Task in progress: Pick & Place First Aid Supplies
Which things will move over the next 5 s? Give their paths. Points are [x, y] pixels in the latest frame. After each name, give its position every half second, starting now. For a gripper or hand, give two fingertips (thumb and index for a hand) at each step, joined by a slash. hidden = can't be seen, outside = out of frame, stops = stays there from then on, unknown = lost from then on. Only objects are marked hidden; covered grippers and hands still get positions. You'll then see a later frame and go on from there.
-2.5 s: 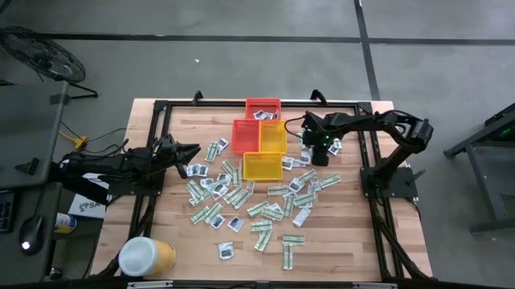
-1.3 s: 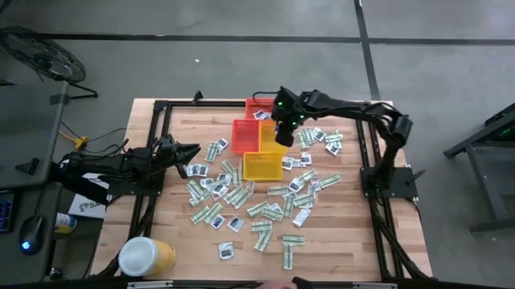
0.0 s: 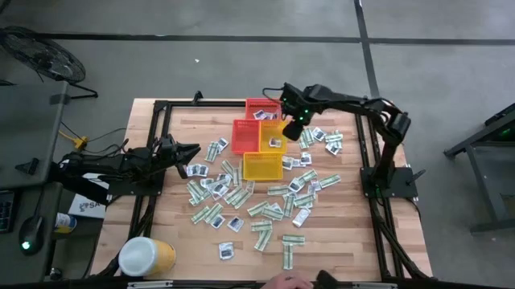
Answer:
square white-and-blue wipe packet: [319, 134] [319, 134] [319, 134] [319, 134] [319, 134] [319, 133] hidden hidden hidden hidden [275, 135]
hand on the left: [299, 287]/[312, 283] [319, 287]/[332, 273] [332, 278]/[342, 262] [336, 276]/[347, 262] [338, 278]/[348, 264] [339, 280]/[349, 265] [330, 287]/[344, 275] [300, 287]/[311, 283] [279, 287]/[291, 283] [285, 287]/[300, 282] [292, 287]/[310, 281]
robot's right gripper: [296, 130]/[299, 125] [317, 132]/[321, 129] [321, 132]/[325, 129] [320, 134]/[324, 131] [320, 136]/[323, 134] [322, 134]/[322, 134] [321, 125]/[321, 125] [292, 127]/[292, 127] [282, 131]/[282, 131] [279, 132]/[280, 131] [291, 129]/[294, 125]

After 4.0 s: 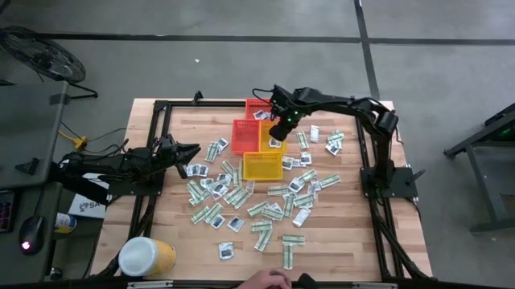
green-and-white wrapped bandage: [314, 134] [314, 134] [314, 134] hidden hidden hidden [301, 128] [282, 127] [257, 129] [245, 139] [243, 144]
hand on the left: [279, 287]/[291, 283] [285, 287]/[300, 282] [292, 287]/[310, 281] [301, 287]/[322, 276] [304, 287]/[325, 277] [304, 287]/[325, 279] [305, 287]/[324, 282] [286, 287]/[301, 285] [258, 287]/[270, 284] [251, 287]/[263, 283] [261, 287]/[274, 283]
robot's right gripper: [282, 131]/[282, 131] [279, 132]/[280, 131] [291, 129]/[294, 125] [314, 138]/[315, 133] [315, 140]/[315, 135] [314, 145]/[314, 142] [310, 137]/[310, 137] [282, 128]/[282, 128] [255, 132]/[255, 132] [252, 135]/[252, 132] [269, 135]/[270, 128]

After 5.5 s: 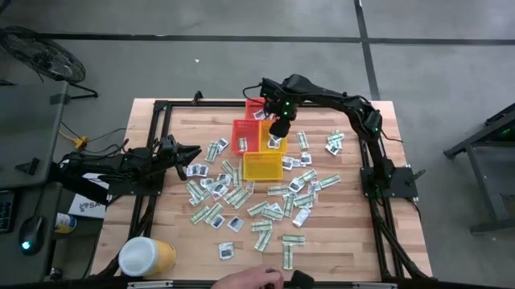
green-and-white wrapped bandage: [303, 140] [303, 140] [303, 140] hidden [303, 140] [303, 140] [303, 140] [302, 139] [303, 130] [273, 132] [252, 136]
hand on the left: [270, 287]/[282, 281] [275, 287]/[289, 282] [274, 287]/[286, 286] outside [307, 287]/[322, 285] [306, 287]/[324, 280] [305, 287]/[323, 277] [302, 287]/[322, 278] [305, 287]/[323, 283] [278, 287]/[290, 287] [247, 287]/[261, 286]
robot's right gripper: [282, 129]/[285, 124] [295, 132]/[296, 126] [289, 137]/[290, 131] [298, 143]/[298, 137] [302, 137]/[301, 131] [301, 135]/[299, 129] [301, 140]/[300, 134] [302, 138]/[301, 138] [303, 130]/[303, 130] [275, 125]/[275, 125] [253, 130]/[253, 130]

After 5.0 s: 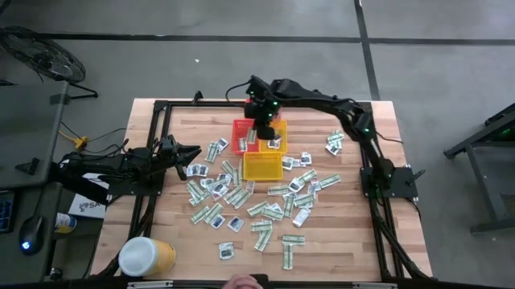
green-and-white wrapped bandage: [335, 137] [335, 137] [335, 137] [335, 137] [335, 137] [335, 137] [335, 137] [335, 137] [334, 137] [331, 136] [321, 131]
hand on the left: [247, 287]/[261, 286] [236, 287]/[254, 282] [239, 287]/[258, 283] [275, 287]/[290, 285] [303, 287]/[317, 286] [311, 287]/[325, 286] [310, 287]/[326, 285] [309, 287]/[326, 282] [314, 287]/[328, 279] [312, 287]/[324, 280] [308, 287]/[321, 286]
robot's right gripper: [253, 130]/[253, 130] [252, 133]/[252, 132] [252, 132]/[253, 127] [274, 127]/[275, 121] [310, 131]/[316, 127] [323, 137]/[329, 132] [326, 140]/[332, 135] [327, 142]/[332, 137] [327, 143]/[330, 140] [327, 141]/[327, 141] [320, 130]/[320, 130]

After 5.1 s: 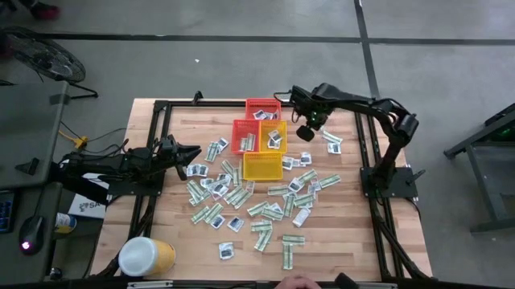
green-and-white wrapped bandage: [319, 130] hidden [250, 138] [250, 141] hidden [253, 141] stops
hand on the left: [307, 287]/[320, 287] outside outside outside outside outside [299, 287]/[311, 287] [310, 287]/[328, 283] [321, 287]/[336, 274] [325, 286]/[337, 268] [325, 283]/[336, 265]
robot's right gripper: [315, 126]/[315, 126] [281, 122]/[281, 122] [253, 132]/[253, 132] [253, 137]/[253, 137] [248, 147]/[249, 139] [263, 135]/[266, 126] [301, 133]/[307, 128] [315, 139]/[322, 135] [321, 133]/[329, 131] [320, 136]/[328, 136] [321, 139]/[327, 138]

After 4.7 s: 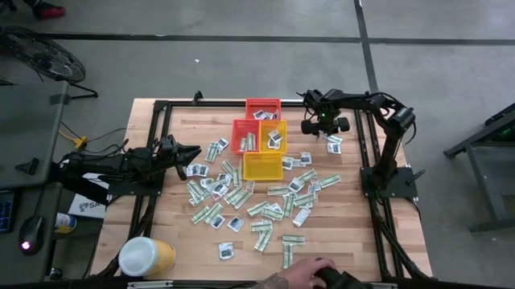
green-and-white wrapped bandage: [332, 137] [329, 137] [326, 137] [323, 136] hidden hidden [248, 137] hidden hidden [245, 137] [245, 137]
hand on the left: [325, 284]/[336, 267] [325, 282]/[336, 265] [321, 285]/[334, 272] [312, 287]/[329, 283] [306, 287]/[319, 286] outside outside outside outside outside outside
robot's right gripper: [320, 138]/[328, 137] [322, 139]/[326, 139] [323, 139]/[323, 139] [315, 134]/[315, 134] [293, 123]/[293, 123] [263, 126]/[263, 126] [249, 137]/[249, 137] [249, 138]/[249, 138] [250, 140]/[249, 133] [272, 137]/[272, 129] [303, 147]/[303, 139]

